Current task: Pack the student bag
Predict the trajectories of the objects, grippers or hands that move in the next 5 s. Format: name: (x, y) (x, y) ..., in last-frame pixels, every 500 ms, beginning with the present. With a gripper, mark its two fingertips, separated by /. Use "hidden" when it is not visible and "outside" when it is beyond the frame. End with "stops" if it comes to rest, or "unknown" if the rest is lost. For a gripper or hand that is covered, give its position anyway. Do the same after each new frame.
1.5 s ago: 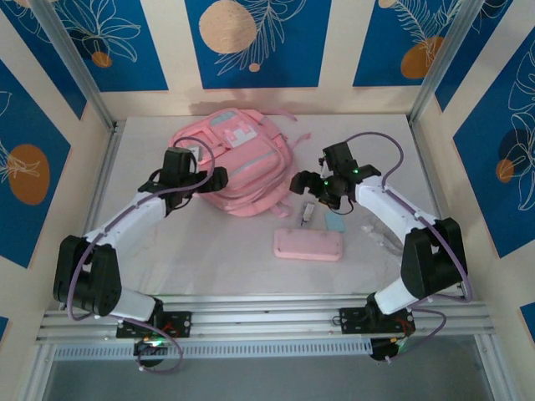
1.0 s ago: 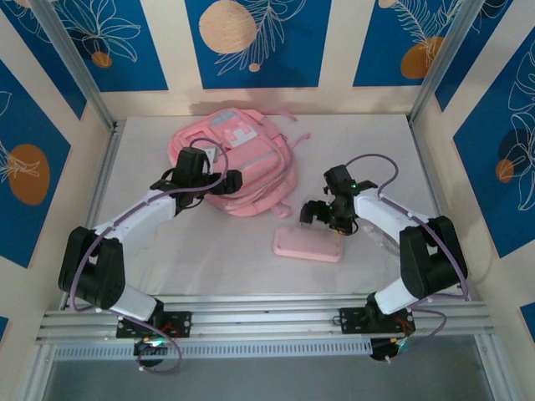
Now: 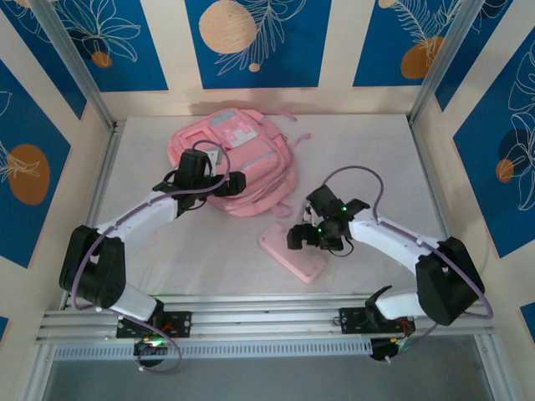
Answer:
pink pencil case: (293, 252) (289, 255) (285, 257) (297, 235) (317, 202) (318, 189) (293, 175) (249, 166) (240, 165) hidden hidden
robot's left gripper: (219, 182)/(244, 180) (215, 180)/(241, 180) (215, 181)/(241, 181) (216, 176)/(241, 181) (235, 170)/(254, 182) (247, 181)/(247, 181) (233, 147)/(234, 147) (237, 146)/(237, 146) (240, 147)/(240, 147) (237, 144)/(238, 144) (235, 148)/(236, 148)
robot's right gripper: (293, 246)/(321, 246) (280, 260)/(305, 248) (276, 272)/(300, 255) (281, 248)/(305, 241) (304, 203)/(327, 210) (307, 192)/(328, 202) (281, 179)/(302, 188) (247, 162)/(269, 175) (247, 170)/(253, 174) (220, 157)/(226, 160) (262, 164)/(280, 169)

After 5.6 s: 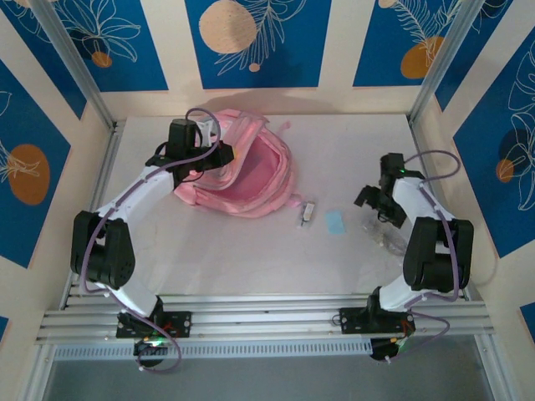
clear plastic bottle: (388, 236) (386, 236) (371, 240) (367, 239) (359, 241) (354, 242) (351, 239) (349, 234) (329, 205) (281, 167) hidden
robot's right gripper: (364, 206)/(390, 221) (380, 216)/(400, 237) (345, 225)/(369, 244) (364, 220)/(388, 238) (338, 231)/(360, 250) (338, 239)/(365, 253) (341, 241)/(356, 249) (349, 238)/(349, 238) (347, 211)/(347, 211) (280, 167)/(280, 167) (229, 171)/(229, 171)

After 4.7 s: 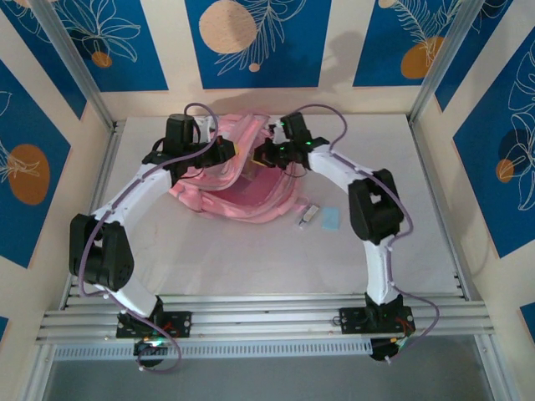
pink backpack: (235, 169) (236, 167) (237, 167) (237, 168) (237, 168) (236, 167) (234, 164) (229, 157) stops
robot's left gripper: (238, 149)/(238, 149) (238, 144)/(239, 144) (242, 145)/(242, 145) (231, 150)/(244, 145) (186, 178)/(202, 168) (185, 183)/(199, 171) (192, 193)/(203, 182) stops
robot's right gripper: (252, 159)/(253, 159) (222, 167)/(223, 168) (240, 169)/(251, 176) (271, 178)/(296, 186) (268, 190)/(292, 194) (239, 214)/(258, 216) (259, 199)/(276, 203) (246, 192)/(259, 194) (222, 195)/(229, 197) (214, 191)/(220, 193) (215, 188)/(225, 192)

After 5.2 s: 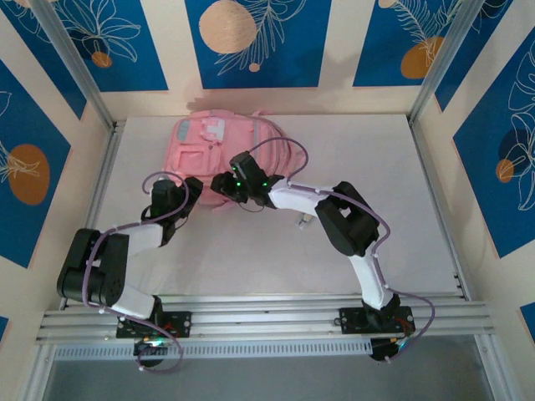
robot's left gripper: (193, 196)/(200, 183) (192, 195)/(200, 182) (193, 195)/(200, 181) (197, 175)/(199, 172) (199, 171)/(199, 171) (205, 173)/(205, 173) (208, 177)/(208, 177) (210, 180)/(210, 179) (211, 180)/(211, 180) (203, 177)/(204, 177) (204, 176)/(204, 176)
robot's right gripper: (214, 186)/(223, 190) (211, 187)/(221, 189) (220, 189)/(220, 189) (227, 198)/(228, 198) (250, 205)/(252, 204) (218, 191)/(230, 192) (220, 190)/(232, 191) (232, 192)/(233, 192) (243, 194)/(244, 194) (276, 200)/(277, 199) (230, 196)/(242, 196)

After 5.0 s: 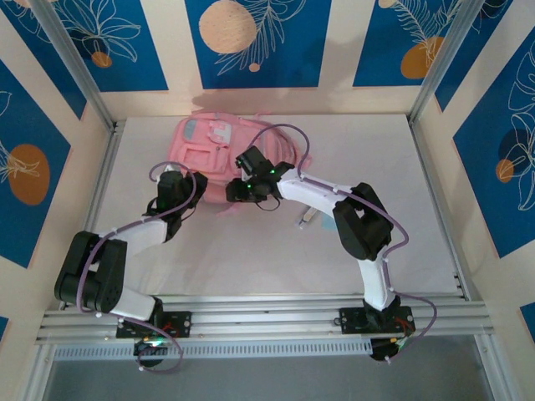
pink backpack: (235, 159) (234, 159) (233, 160) (233, 161) (234, 161) (235, 161) (234, 158) (235, 158) (228, 156) (220, 155) (226, 156)
robot's left gripper: (204, 176)/(204, 176) (206, 177)/(206, 177) (205, 178)/(205, 178) (205, 180)/(205, 180) (205, 180)/(205, 180) (208, 183)/(208, 183) (195, 172)/(195, 172) (192, 170)/(197, 164) (196, 192)/(209, 173) (212, 187)/(215, 180) (227, 188)/(227, 187)
robot's right gripper: (231, 196)/(242, 196) (221, 193)/(233, 196) (221, 194)/(227, 196) (236, 196)/(237, 196) (263, 200)/(264, 200) (281, 193)/(282, 193) (264, 200)/(265, 200) (272, 197)/(273, 197) (232, 193)/(233, 193) (228, 209)/(229, 209) (262, 205)/(263, 204)

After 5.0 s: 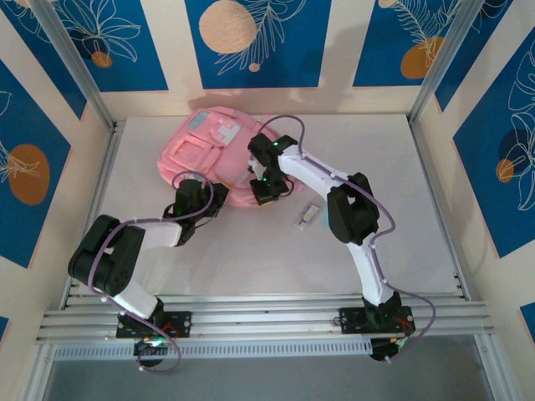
pink backpack: (226, 156) (235, 157) (231, 155) (225, 154) (222, 154) (220, 155) (222, 155) (229, 164) (235, 170) (241, 167) (240, 165)
robot's left gripper: (227, 188)/(227, 188) (220, 198)/(220, 198) (195, 173)/(197, 171) (179, 168)/(192, 150) (191, 187)/(204, 168) (196, 195)/(205, 175) (209, 179)/(209, 178) (212, 186)/(213, 185) (206, 186)/(206, 185) (188, 166)/(201, 153) (192, 212)/(203, 196)
robot's right gripper: (263, 204)/(264, 204) (294, 182)/(295, 181) (262, 211)/(263, 211) (226, 198)/(227, 198) (209, 199)/(210, 199) (208, 205)/(209, 205) (216, 205)/(217, 205) (265, 200)/(266, 199) (277, 206)/(278, 205) (234, 216)/(234, 216) (222, 199)/(222, 199)

